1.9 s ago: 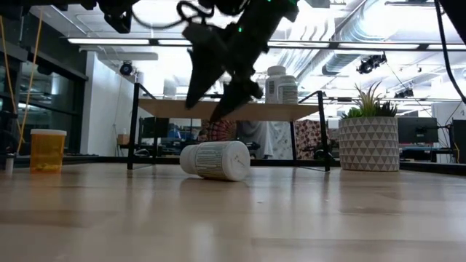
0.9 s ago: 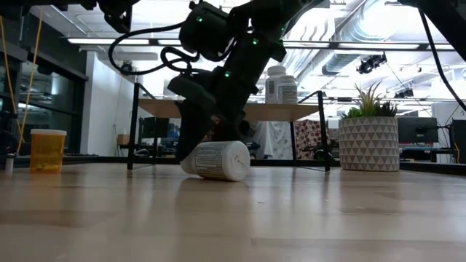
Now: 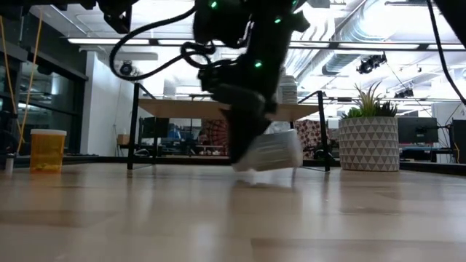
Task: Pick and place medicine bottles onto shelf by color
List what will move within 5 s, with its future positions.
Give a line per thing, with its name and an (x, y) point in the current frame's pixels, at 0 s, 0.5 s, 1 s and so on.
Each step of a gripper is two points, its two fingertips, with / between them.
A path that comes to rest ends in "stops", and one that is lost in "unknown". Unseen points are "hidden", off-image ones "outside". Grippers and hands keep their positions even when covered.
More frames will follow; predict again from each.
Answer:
large white medicine bottle: (269, 151) (275, 99) (247, 48) (243, 75) (252, 86) (255, 87) stops
robot's right gripper: (235, 161)/(242, 157) (262, 110)/(269, 118) (232, 22)/(242, 32) (231, 61)/(245, 63) (240, 72)/(254, 71) (244, 75)/(260, 73) (244, 78)/(261, 75) (243, 77)/(260, 74) (244, 77)/(261, 75) (242, 79)/(267, 76) (247, 63)/(274, 61)

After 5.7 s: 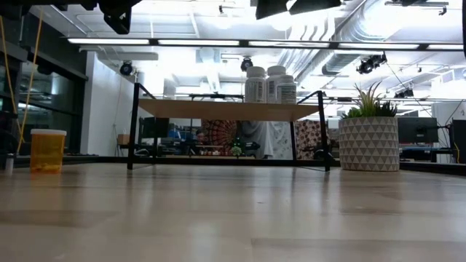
orange pill bottle: (47, 151) (47, 151) (47, 151) (47, 151) (47, 151) (47, 151) (47, 151) (47, 151) (47, 151) (44, 150) (30, 153)
robot's left gripper: outside outside outside outside outside outside (151, 4)/outside (127, 84)/(131, 70) (65, 122)/(79, 122) (53, 125)/(66, 126) (46, 135)/(57, 139)
robot's right gripper: (258, 18)/(289, 15) outside outside/(178, 7) outside/(282, 32) outside/(291, 31) outside/(289, 34) outside/(289, 34) outside/(289, 34) (290, 6)/(288, 38) stops

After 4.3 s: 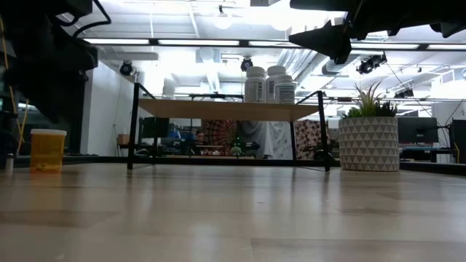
orange pill bottle: (47, 151) (39, 148) (17, 159) (15, 159) (9, 159) (10, 159) (9, 159) (10, 159) (16, 156) (21, 148) (113, 52)
robot's left gripper: (58, 124)/(72, 124) (47, 133)/(58, 137) (47, 135)/(56, 139) (26, 129)/(3, 123) (38, 136)/(1, 138) (24, 150)/outside (22, 158)/outside (25, 160)/outside (21, 160)/outside (27, 151)/outside (111, 71)/(95, 65)

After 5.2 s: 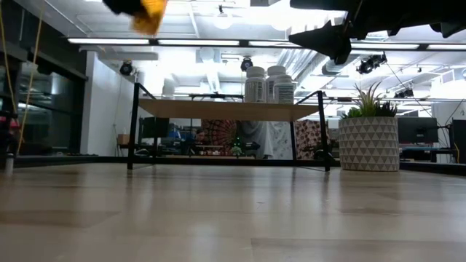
orange pill bottle: (150, 14) (183, 41) (174, 72) (176, 87) stops
robot's left gripper: (156, 21)/(152, 13) (181, 49)/(190, 45) (171, 81)/(183, 77) (172, 94)/(183, 92) (173, 91)/(184, 91) (172, 91)/(185, 90) (165, 79)/(177, 75) (169, 42)/(170, 22) outside outside outside

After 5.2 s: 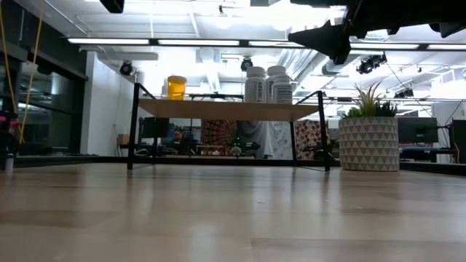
small plain white bottle: hidden hidden hidden hidden hidden hidden hidden hidden (422, 50) (298, 31) (296, 63)
robot's right gripper: (290, 2)/(288, 37) outside/(358, 18) outside outside outside outside outside outside outside (296, 18)/(305, 23) (294, 57)/(304, 59)

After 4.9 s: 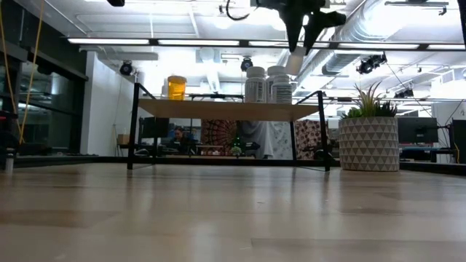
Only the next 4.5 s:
small plain white bottle: (296, 60) (295, 73) (295, 86) (295, 89) stops
robot's right gripper: (294, 52)/(304, 55) (291, 76)/(300, 78) (292, 81)/(302, 83) (292, 82)/(302, 84) (292, 82)/(302, 84) (291, 82)/(304, 84) (290, 82)/(305, 84) (288, 63)/(298, 71) (373, 37)/(374, 48) outside

